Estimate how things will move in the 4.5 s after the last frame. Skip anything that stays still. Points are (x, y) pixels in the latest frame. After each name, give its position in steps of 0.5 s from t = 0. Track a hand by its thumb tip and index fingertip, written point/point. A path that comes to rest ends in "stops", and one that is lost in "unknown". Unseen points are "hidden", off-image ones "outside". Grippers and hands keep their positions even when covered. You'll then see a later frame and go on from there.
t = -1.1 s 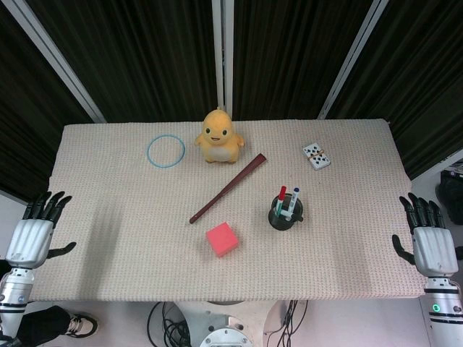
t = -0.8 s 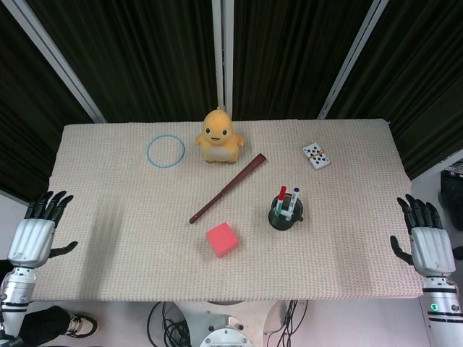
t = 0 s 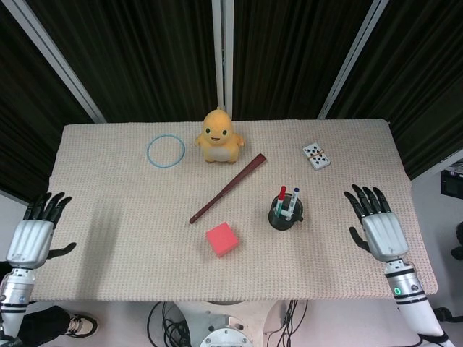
white marker with black cap: (292, 215) (292, 215) (292, 215) (292, 215) (292, 215) (301, 209) (330, 202) (336, 215) (331, 223) (326, 231)
left robot hand: (75, 244)/(71, 197) (72, 246)/(67, 200) (70, 246)/(65, 200) (69, 246)/(63, 200) (68, 247)/(62, 201) (68, 248)/(62, 201) (69, 249)/(64, 203) (70, 249)/(65, 203) (72, 247)/(68, 201) (74, 245)/(70, 199)
right robot hand: (352, 228)/(345, 192) (305, 224)/(299, 205) (301, 223)/(297, 208) (300, 223)/(297, 209) (300, 221)/(297, 210) (310, 215)/(306, 205) (341, 211)/(335, 205) (343, 220)/(339, 212) (363, 230)/(365, 205) (382, 240)/(391, 198)

